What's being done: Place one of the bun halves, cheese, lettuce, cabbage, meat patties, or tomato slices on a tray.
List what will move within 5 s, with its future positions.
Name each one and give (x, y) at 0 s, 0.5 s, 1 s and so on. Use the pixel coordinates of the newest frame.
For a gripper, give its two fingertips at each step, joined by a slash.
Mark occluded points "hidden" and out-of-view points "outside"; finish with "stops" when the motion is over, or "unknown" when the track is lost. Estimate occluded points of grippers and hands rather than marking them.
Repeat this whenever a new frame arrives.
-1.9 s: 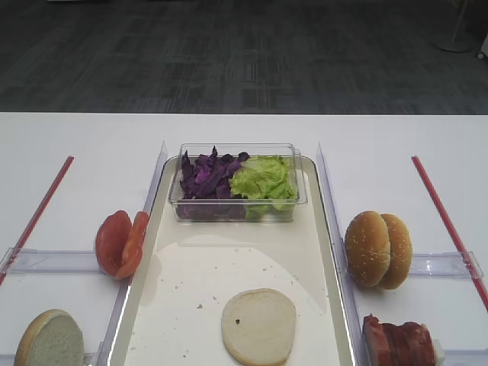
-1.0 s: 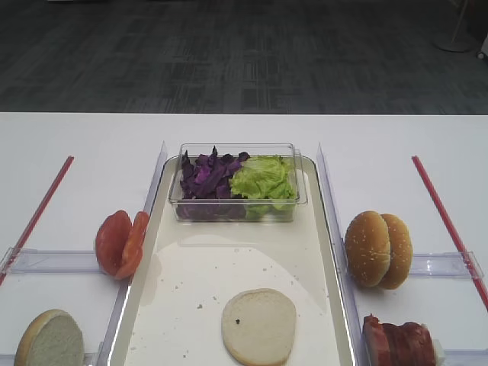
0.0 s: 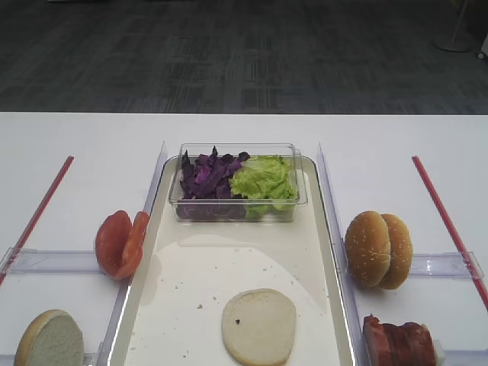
robot's right gripper: outside outside (458, 143)/outside (428, 131)/(464, 134) (351, 131)/(382, 130) (283, 136)/(310, 133) (262, 149)/(288, 144) (254, 158)/(279, 153) (260, 164)/(276, 160) (263, 162)/(279, 159) (266, 163)/(278, 161)

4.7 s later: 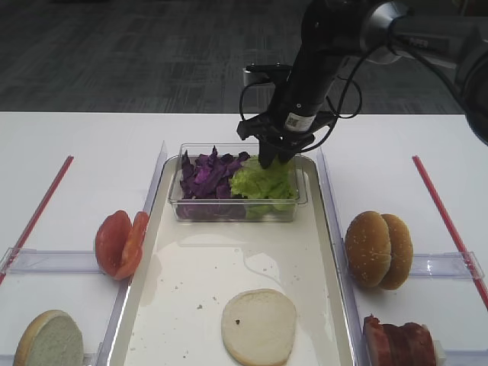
green lettuce leaf: (262, 178) (262, 178) (262, 178) (262, 176) (264, 170) (268, 156) (272, 141) (279, 141) (293, 166) (307, 225) (309, 265)
robot's right gripper: (264, 163)/(279, 160) (268, 163)/(276, 161) (271, 163)/(273, 162) (272, 164)/(273, 164) (272, 147)/(273, 147) (274, 130)/(276, 130) (273, 121)/(274, 120) (276, 113)/(277, 112) (289, 139)/(290, 138) (300, 194)/(302, 193) (299, 240)/(301, 239)

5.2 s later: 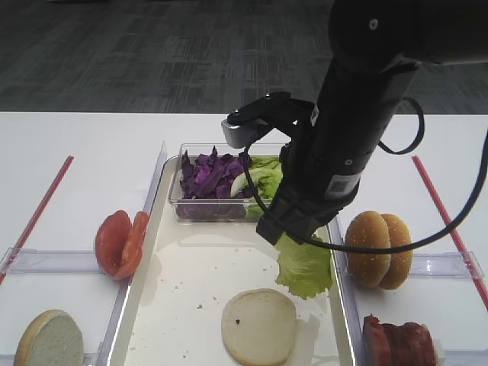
green lettuce leaf: (303, 265) (283, 291) (267, 314) (251, 336) (250, 341) (250, 341) (250, 337) (250, 332) (250, 329) (253, 329) (256, 328)
robot's right gripper: (294, 238)/(295, 237) (267, 267)/(268, 266) (237, 301)/(238, 299) (229, 315)/(230, 313) (229, 327)/(230, 325) (232, 321)/(233, 319) (232, 319)/(234, 317) (237, 303)/(238, 301) (241, 299)/(243, 297) (252, 293)/(253, 291) (262, 292)/(264, 291)

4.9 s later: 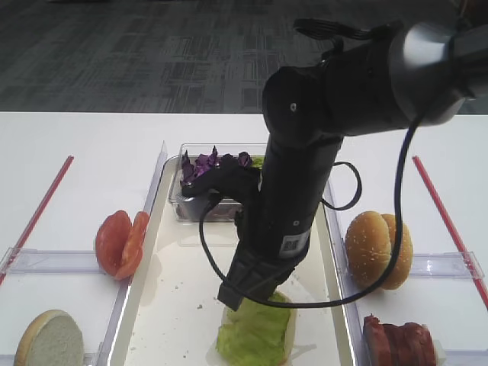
green lettuce leaf: (255, 329) (262, 323) (265, 320) stops
robot's right gripper: (257, 298)/(258, 297) (270, 291)/(272, 289) (267, 290)/(268, 288) (261, 295)/(272, 283) (256, 301)/(275, 277) (247, 251)/(267, 231) (281, 196)/(303, 184) (349, 159)/(374, 155) (410, 157)/(439, 156) (435, 137)/(466, 135) (483, 151)/outside

